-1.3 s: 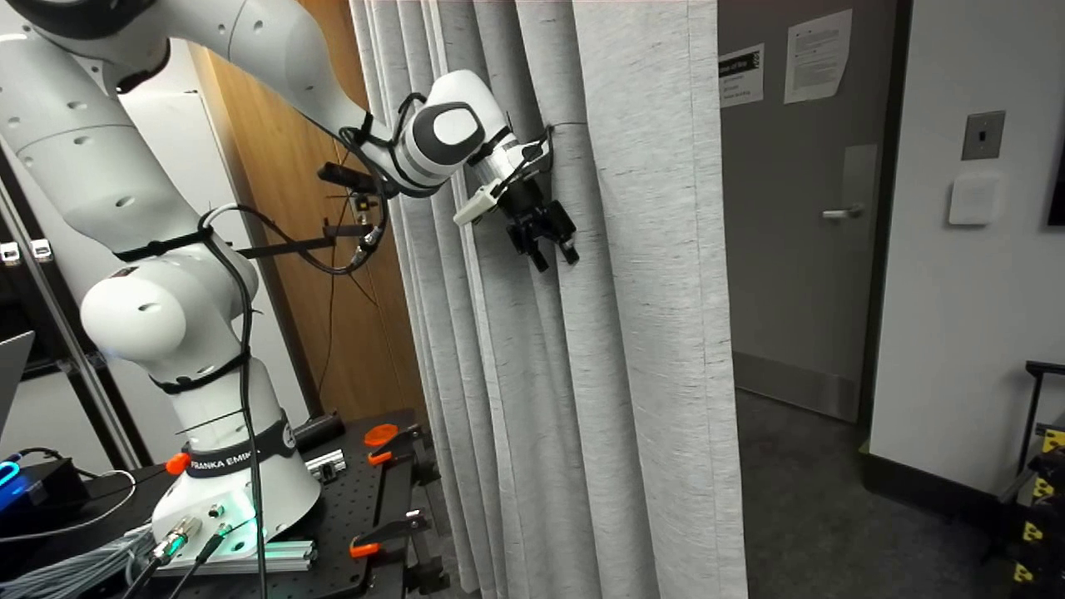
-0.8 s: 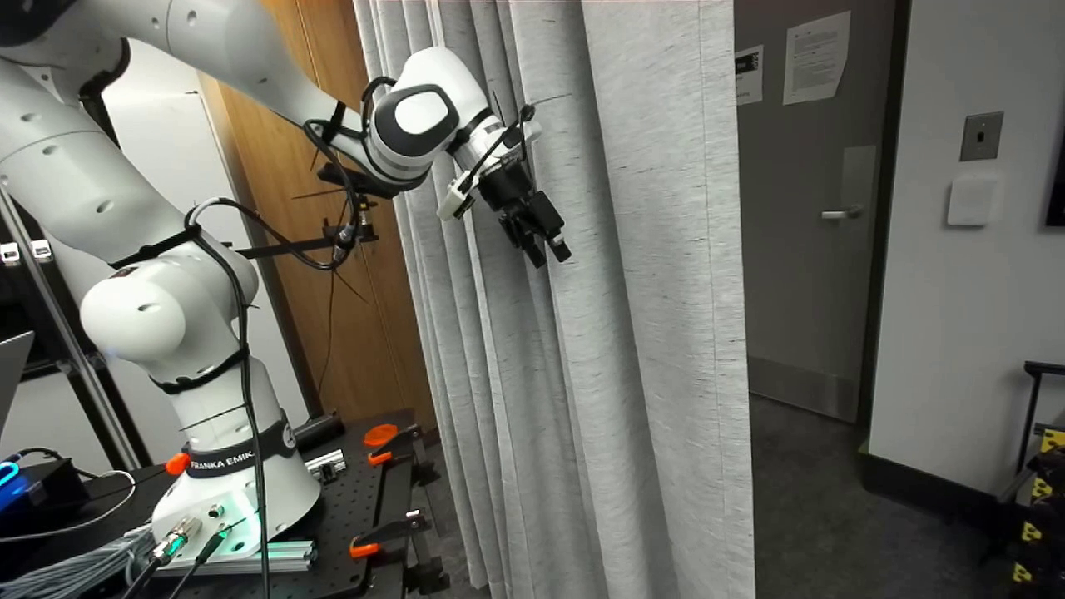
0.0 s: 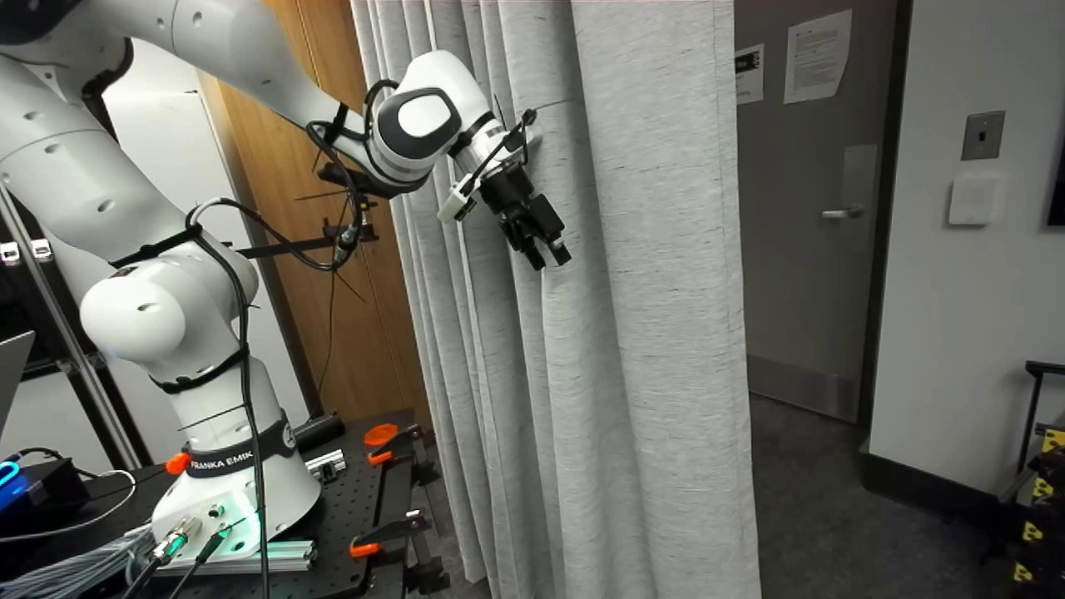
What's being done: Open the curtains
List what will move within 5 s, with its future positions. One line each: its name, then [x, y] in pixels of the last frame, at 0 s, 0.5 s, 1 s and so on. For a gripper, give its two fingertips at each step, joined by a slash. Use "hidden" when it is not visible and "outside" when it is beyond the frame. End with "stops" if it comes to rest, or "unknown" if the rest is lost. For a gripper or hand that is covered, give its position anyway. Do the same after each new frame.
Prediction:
grey curtain: [572, 288] [571, 288] [574, 289] [573, 288] [577, 288] [584, 288] [590, 289] [605, 289] [622, 288] [657, 288] [734, 291]
black robot gripper: [539, 268]/[564, 261] [564, 275]/[590, 272] [600, 270]/[632, 270] [604, 234]/[646, 235] [611, 191]/[656, 183] [626, 148]/[672, 128] [639, 118]/[677, 101] [666, 119]/[702, 109] [709, 116]/[747, 111] [807, 72]/[865, 60] outside

